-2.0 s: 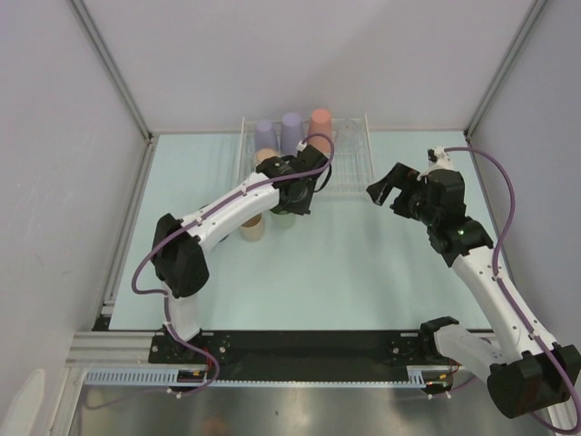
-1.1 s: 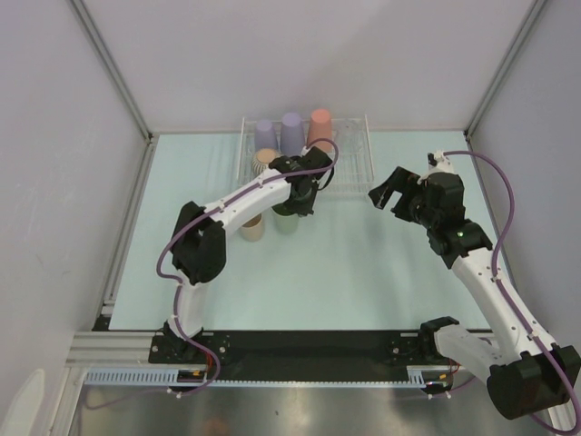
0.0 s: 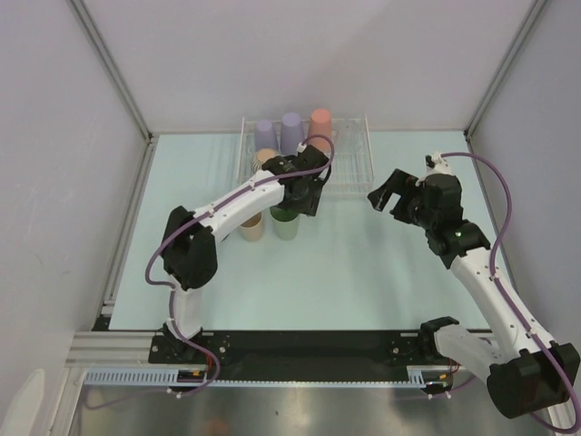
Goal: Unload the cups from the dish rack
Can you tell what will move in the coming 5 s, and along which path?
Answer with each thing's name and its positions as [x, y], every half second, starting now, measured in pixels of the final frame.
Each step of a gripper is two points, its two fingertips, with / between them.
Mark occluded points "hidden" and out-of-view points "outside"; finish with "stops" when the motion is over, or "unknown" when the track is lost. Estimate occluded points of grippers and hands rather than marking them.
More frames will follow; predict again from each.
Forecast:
pink cup: [320, 131] [320, 131] [320, 131] [320, 131] [320, 131] [320, 131] [321, 131] [323, 131] [321, 126] [322, 120] [337, 130]
robot's left gripper: [288, 209]/[308, 214] [284, 178]/[315, 183] [242, 169]/[277, 168] [231, 197]/[265, 198] [227, 205]/[260, 205] [227, 210]/[261, 211] [232, 212]/[265, 213] [237, 211]/[269, 213] [236, 212]/[268, 212] [235, 212]/[267, 213] [244, 200]/[275, 198]
robot's right gripper: [370, 195]/[397, 205] [362, 172]/[390, 180] [334, 130]/[366, 134] [315, 129]/[344, 127] [304, 117]/[333, 112] [306, 121]/[334, 116] [314, 121]/[339, 118] [317, 121]/[337, 118] [316, 120]/[336, 117] [312, 100]/[334, 99] [351, 112]/[369, 120]

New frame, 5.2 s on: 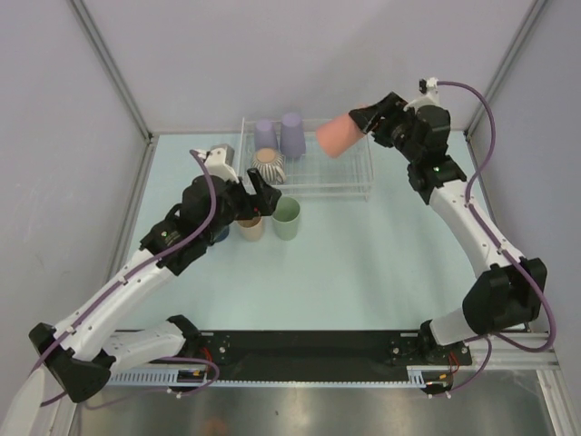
pink cup: [341, 134] [351, 159] [349, 178] [334, 185] [325, 184] [311, 170] [275, 164] [251, 185] [264, 185] [273, 190] [279, 198]
robot's left gripper: [250, 194]/[279, 191] [281, 180]/[296, 172] [308, 182]/[314, 175] [320, 187]/[328, 181] [326, 186]/[326, 185] [320, 183]/[321, 183] [278, 167]/[280, 167] [261, 196]/[264, 196] [281, 196]/[284, 197] [293, 203]/[295, 203] [292, 208]/[295, 209]
robot's right gripper: [354, 113]/[369, 121] [371, 145]/[373, 155] [366, 165]/[364, 174] [342, 171]/[340, 180] [339, 167]/[337, 175] [350, 157]/[356, 170] [365, 157]/[383, 170] [359, 167]/[378, 180] [357, 174]/[377, 188] [357, 177]/[376, 190] [356, 180]/[375, 194]

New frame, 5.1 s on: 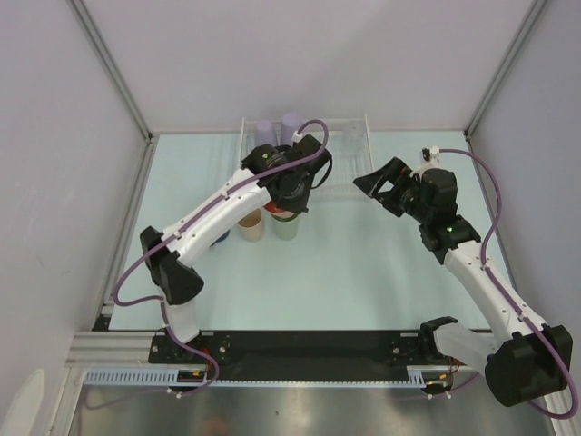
pink cup: [280, 200] [279, 201] [279, 199] [280, 201] [279, 205] [280, 211] stops
robot's left gripper: [292, 209]/[295, 210] [293, 210]/[295, 211] [289, 206]/[291, 206] [292, 207]/[294, 208] [291, 211]/[293, 212] [282, 214]/[298, 219] [283, 196]/[305, 201] [248, 168]/[282, 167] [266, 131]/[300, 131] [276, 117]/[305, 119] [284, 113]/[312, 115]
robot's right gripper: [356, 181]/[375, 194] [355, 181]/[374, 194] [355, 182]/[374, 195] [354, 184]/[373, 197] [353, 186]/[373, 199] [354, 187]/[373, 200] [354, 187]/[373, 200] [341, 150]/[369, 158] [341, 152]/[370, 160] [348, 173]/[376, 180] [351, 180]/[380, 187]

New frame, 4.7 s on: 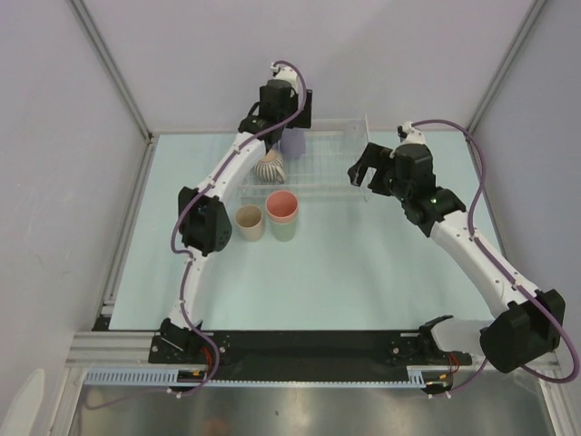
tall purple cup: [292, 134] [292, 134] [292, 134] [294, 135] [296, 129] [300, 121] [312, 128] [321, 115] [318, 144] [316, 148] [313, 152]
robot's left gripper: [279, 112]/[308, 115] [285, 118]/[312, 120] [282, 120]/[310, 122] [289, 128]/[304, 129] [287, 130]/[304, 130] [289, 111]/[309, 111] [299, 120]/[317, 117] [300, 112]/[312, 106] [297, 140]/[301, 132] [298, 143]/[301, 135] [298, 151]/[301, 144]
robot's right gripper: [350, 171]/[379, 178] [352, 183]/[381, 190] [353, 187]/[382, 194] [355, 187]/[384, 195] [356, 187]/[384, 195] [356, 185]/[384, 193] [361, 180]/[389, 189] [369, 152]/[388, 166] [380, 138]/[383, 153] [353, 145]/[356, 156] [330, 142]/[333, 151]

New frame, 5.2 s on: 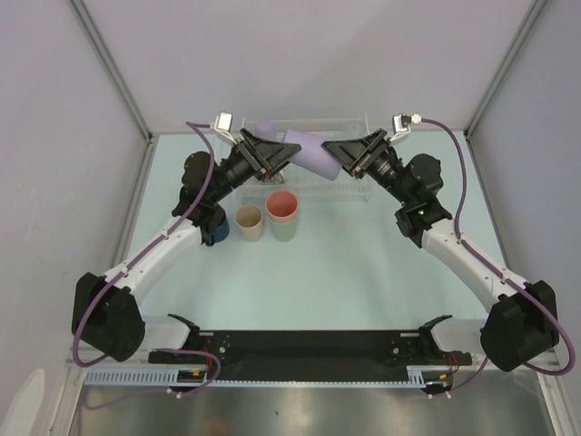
tall purple cup: [312, 154] [320, 147] [321, 135] [312, 150] [306, 185] [294, 189] [285, 191] [284, 194] [286, 198] [285, 203] [282, 206]
robot's left gripper: [297, 154]/[300, 147] [294, 157]/[300, 147] [252, 161]/[273, 150] [195, 179]/[227, 165] [189, 189]/[223, 176] [193, 193]/[227, 181] [194, 198]/[228, 187] [194, 201]/[227, 190] [195, 201]/[228, 190] stops
robot's right gripper: [323, 144]/[324, 147] [322, 139]/[323, 139] [333, 114]/[334, 114] [301, 151]/[302, 150] [294, 179]/[295, 179] [277, 182]/[278, 181] [272, 188]/[273, 187] [272, 192]/[273, 191] [273, 192]/[275, 192] [267, 204]/[278, 200] [262, 178]/[276, 173]

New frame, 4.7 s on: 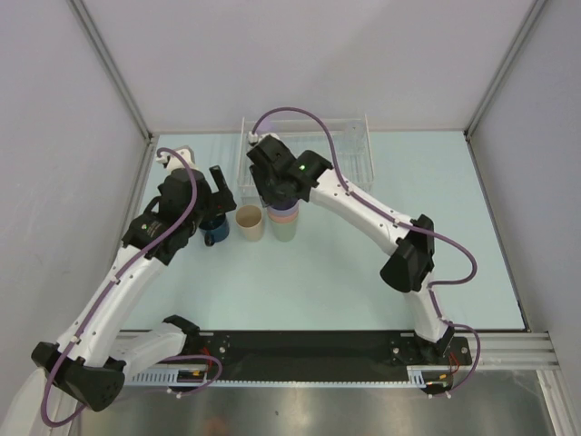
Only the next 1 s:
robot's left gripper: [197, 204]/[229, 193] [198, 204]/[231, 194] [199, 219]/[233, 214]
robot's right gripper: [266, 200]/[278, 195] [286, 157]/[303, 153] [353, 194]/[389, 188]

